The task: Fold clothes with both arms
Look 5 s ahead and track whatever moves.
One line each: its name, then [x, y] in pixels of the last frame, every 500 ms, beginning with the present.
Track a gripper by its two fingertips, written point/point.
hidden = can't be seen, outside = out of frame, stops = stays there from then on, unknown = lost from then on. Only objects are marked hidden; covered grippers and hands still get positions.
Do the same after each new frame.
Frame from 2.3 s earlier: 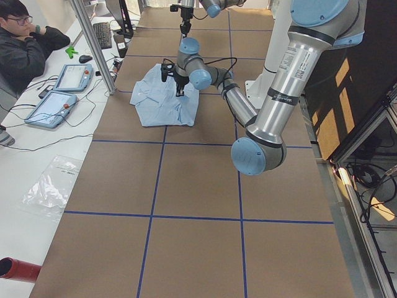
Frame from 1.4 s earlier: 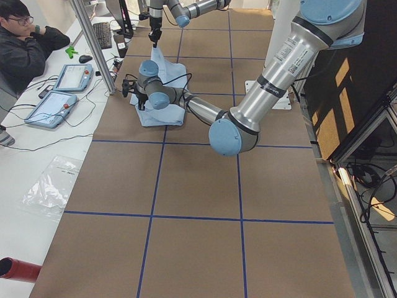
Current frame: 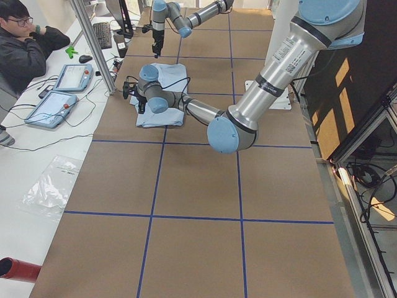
light blue shirt: [161, 96] [161, 96] [161, 96] [161, 96] [161, 96] [161, 96] [161, 96] [161, 96] [161, 96] [163, 94] [171, 89]
robot's right gripper: [157, 59]/[160, 56] [167, 63]/[170, 59] [179, 69]/[181, 65] [178, 67]/[180, 64] [178, 67]/[179, 64] [179, 68]/[180, 66] [179, 66]/[179, 65] [178, 66]/[179, 65] [178, 66]/[179, 65] [178, 66]/[178, 65] [181, 62]/[181, 62]

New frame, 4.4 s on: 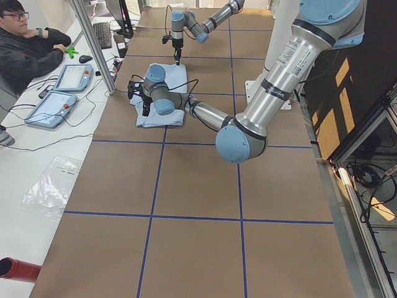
light blue shirt: [161, 96] [169, 90] [177, 85] [188, 79] [203, 73] [208, 73] stops
robot's left gripper: [144, 115]/[146, 100] [144, 114]/[146, 100] [146, 113]/[147, 99] [148, 111]/[148, 96] [150, 108]/[150, 93] [153, 106]/[153, 91] [170, 102]/[171, 88] [187, 101]/[189, 89] [190, 98]/[192, 89] [195, 99]/[196, 93] [196, 100]/[197, 95]
robot's right gripper: [178, 66]/[179, 65] [179, 64]/[179, 64] [195, 54]/[195, 54] [218, 50]/[218, 50] [243, 52]/[243, 52] [251, 56]/[250, 54] [233, 57]/[230, 55] [216, 50]/[214, 48] [211, 47]/[210, 45] stops

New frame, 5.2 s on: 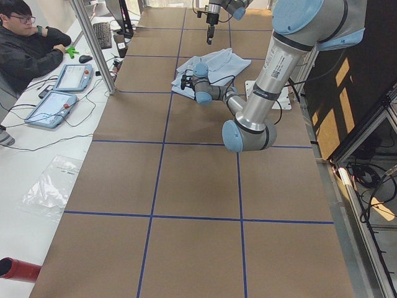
light blue shirt: [208, 73] [208, 73] [208, 73] [208, 73] [205, 79] [197, 83] [189, 87] [182, 90] stops
robot's left gripper: [197, 99]/[197, 94] [197, 97]/[198, 93] [197, 96]/[198, 93] [196, 92]/[196, 92] [185, 99]/[185, 99] [162, 97]/[162, 97] [141, 99]/[141, 99] [135, 98]/[136, 94] [131, 102]/[134, 89] [130, 105]/[133, 92] [143, 111]/[146, 97]
robot's right gripper: [209, 45]/[208, 44] [209, 46]/[208, 44] [209, 46]/[208, 44] [209, 46]/[208, 44] [208, 47]/[207, 45] [208, 47]/[207, 45] [206, 47]/[206, 45] [205, 47]/[204, 45] [201, 52]/[201, 49] [199, 55]/[199, 52] [200, 66]/[199, 60]

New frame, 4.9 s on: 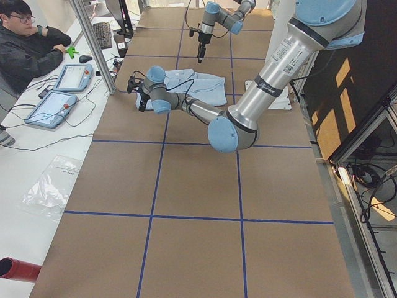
robot's left gripper: [140, 110]/[144, 96] [150, 111]/[154, 97] [152, 113]/[155, 98] stops
robot's right gripper: [199, 63]/[198, 59] [202, 76]/[199, 69] [208, 84]/[203, 77] [215, 88]/[210, 82] [216, 90]/[212, 84] [216, 89]/[213, 86] [213, 87]/[213, 87] [210, 82]/[210, 82] [213, 71]/[213, 71] [209, 68]/[207, 64] [200, 73]/[196, 66]

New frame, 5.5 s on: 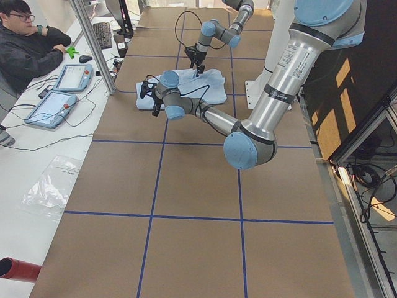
robot's right gripper: [197, 77]/[192, 69] [200, 78]/[193, 70] [201, 79]/[195, 71] [199, 78]/[193, 70] [197, 74]/[191, 66] [193, 64]/[187, 56] [185, 61]/[179, 54] [182, 70]/[176, 62] [182, 76]/[176, 68] stops

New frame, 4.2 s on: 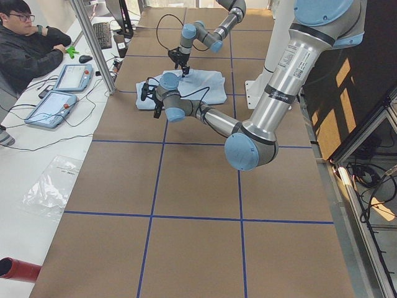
robot's left gripper: [156, 116]/[159, 101] [156, 116]/[159, 101] [156, 114]/[159, 100] [156, 112]/[159, 98] [158, 107]/[161, 93] [181, 98]/[181, 84] [212, 97]/[209, 84] [227, 104]/[223, 92] [227, 105]/[224, 95] [226, 103]/[223, 94] [224, 103]/[222, 95]
robot's right gripper: [183, 77]/[177, 69] [183, 78]/[177, 70] [178, 74]/[172, 65] [175, 64]/[169, 56] [173, 62]/[168, 55] [178, 58]/[174, 51] [188, 52]/[186, 47] [193, 50]/[192, 46] stops

